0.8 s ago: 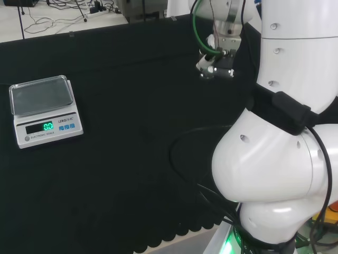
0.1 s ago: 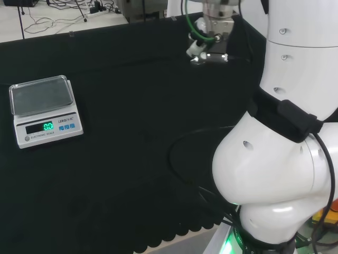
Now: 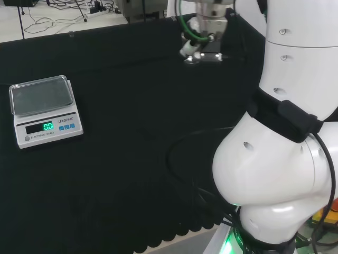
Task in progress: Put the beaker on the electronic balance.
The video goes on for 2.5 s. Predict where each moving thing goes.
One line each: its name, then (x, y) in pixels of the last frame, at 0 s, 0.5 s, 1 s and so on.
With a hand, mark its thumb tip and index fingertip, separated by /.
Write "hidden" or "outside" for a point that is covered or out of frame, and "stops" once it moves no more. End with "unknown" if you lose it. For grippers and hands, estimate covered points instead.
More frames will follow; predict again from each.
clear glass beaker: (192, 50) (137, 50) (83, 59) (53, 75) (47, 86) (47, 87)
white robot hand: (182, 55)/(185, 36) (128, 57)/(128, 37) (75, 70)/(72, 46) (47, 86)/(43, 61) (41, 96)/(37, 71) (39, 99)/(29, 64)

